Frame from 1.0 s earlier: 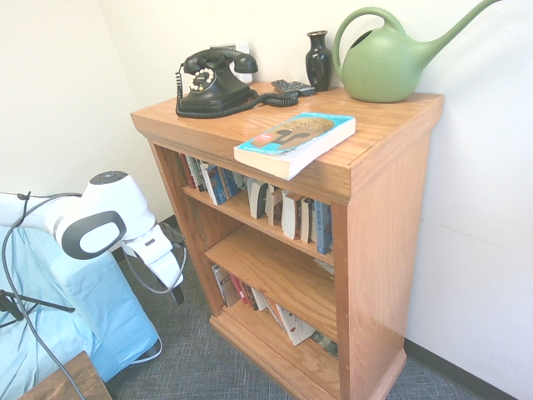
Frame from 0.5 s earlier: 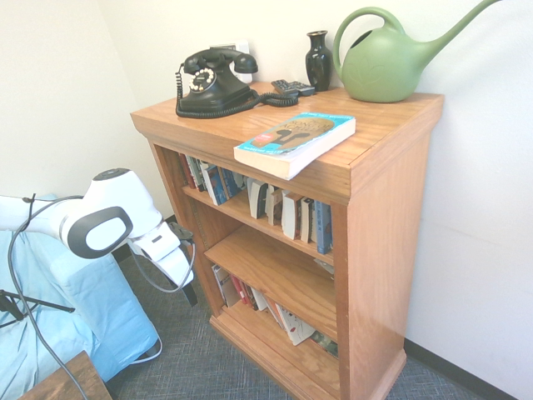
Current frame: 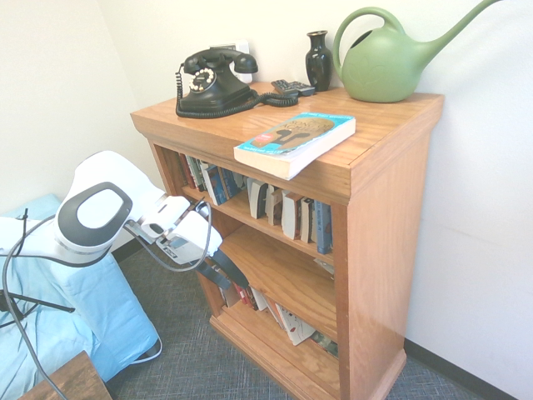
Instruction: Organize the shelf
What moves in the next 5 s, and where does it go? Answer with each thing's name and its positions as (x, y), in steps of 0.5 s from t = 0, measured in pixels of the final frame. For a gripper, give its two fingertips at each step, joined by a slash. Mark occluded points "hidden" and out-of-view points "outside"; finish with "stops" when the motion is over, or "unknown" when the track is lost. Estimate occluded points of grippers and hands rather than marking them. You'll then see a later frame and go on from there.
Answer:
blue and gold paperback book: (296, 142) (296, 142) (296, 142) (296, 142) (296, 142) (296, 142) (296, 142) (296, 141) (291, 134) (263, 122) (205, 150)
gripper: (243, 284)/(226, 284) (247, 233)/(240, 258) (246, 174)/(246, 210) (256, 143)/(260, 183) (273, 130)/(276, 169) (282, 137)/(283, 176) (283, 144)/(284, 172) (283, 148)/(283, 162) (281, 150)/(282, 157) (256, 121)/(256, 129) (186, 163)/(186, 166)

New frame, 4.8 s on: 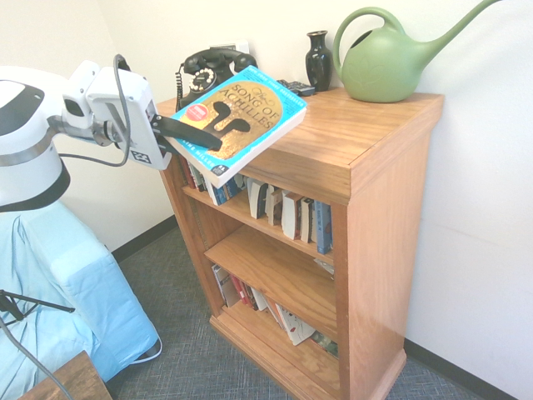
blue and gold paperback book: (234, 124) (161, 190) (159, 208) (168, 218) (187, 214) (201, 205) (209, 200) (214, 195) (220, 190) (224, 186) (226, 185)
gripper: (223, 140)/(224, 146) (149, 212)/(149, 213) (140, 235)/(139, 235) (154, 241)/(152, 241) (176, 234)/(173, 234) (188, 220)/(186, 220) (202, 214)/(200, 214) (212, 212)/(210, 212) (213, 203)/(210, 203) (220, 197)/(217, 197) (220, 197)/(217, 197)

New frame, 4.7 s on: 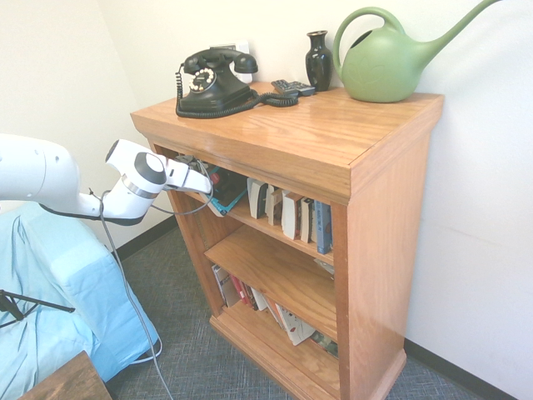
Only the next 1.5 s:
gripper: (220, 197)/(217, 197) (220, 197)/(217, 197) (225, 199)/(216, 198) (212, 220)/(197, 217)

